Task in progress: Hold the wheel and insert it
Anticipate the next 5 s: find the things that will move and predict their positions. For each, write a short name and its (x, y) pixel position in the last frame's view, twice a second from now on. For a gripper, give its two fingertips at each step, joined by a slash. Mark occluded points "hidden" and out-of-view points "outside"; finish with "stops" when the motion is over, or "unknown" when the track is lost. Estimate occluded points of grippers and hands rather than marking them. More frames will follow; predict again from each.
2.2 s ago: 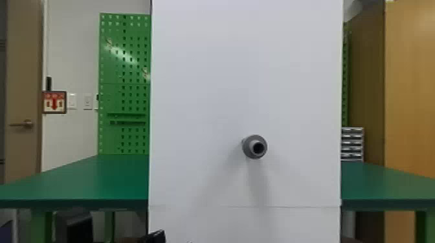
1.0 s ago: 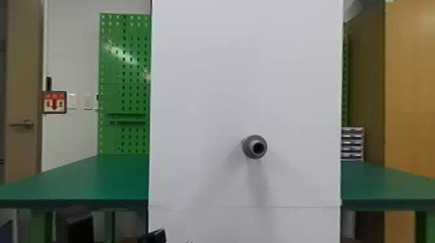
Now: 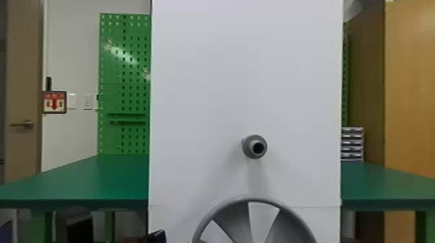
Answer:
gray five-spoke wheel: (254, 242) (255, 227) (257, 212) (258, 197) (262, 183) (264, 169) (267, 158) (269, 153) (270, 152) (263, 151) (256, 150)
right gripper: outside outside (306, 214)/(322, 209) (306, 204)/(323, 200) (309, 188)/(326, 186) (311, 173)/(328, 171) (314, 160)/(330, 158) (315, 155)/(332, 153) (316, 153)/(334, 152) (308, 152)/(326, 151) (300, 151)/(318, 150)
left gripper: (73, 239)/(163, 231) (75, 239)/(165, 231) (76, 239)/(166, 231) (77, 239)/(168, 231) (79, 239)/(171, 232) (82, 238)/(175, 233) (83, 236)/(179, 233) (83, 234)/(181, 233) stops

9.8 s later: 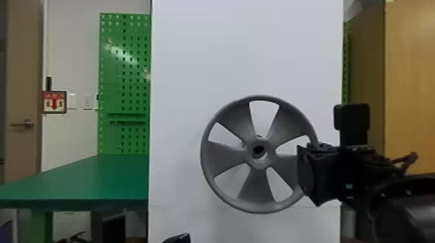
right gripper: (300, 156)/(316, 155) (300, 153)/(315, 151) (298, 151)/(313, 149) (299, 150)/(314, 148) (299, 151)/(314, 149) (298, 151)/(313, 149) (297, 151)/(312, 149) (296, 151)/(311, 149) stops

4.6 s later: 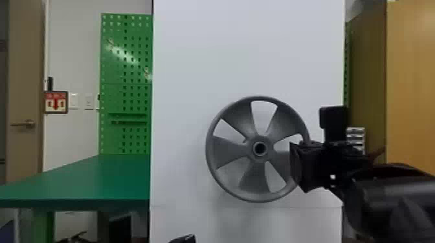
right gripper: (294, 152)/(309, 151) (292, 152)/(314, 150) (291, 151)/(319, 150) (290, 151)/(324, 150) (289, 151)/(333, 150) (288, 160)/(337, 157) (285, 189)/(336, 183) outside outside outside outside
left gripper: (88, 233)/(193, 236) (87, 233)/(193, 236) (86, 233)/(193, 236) (86, 233)/(193, 236) (86, 233)/(192, 236) (84, 233)/(188, 237) (81, 235)/(181, 237) (79, 237)/(178, 235) stops

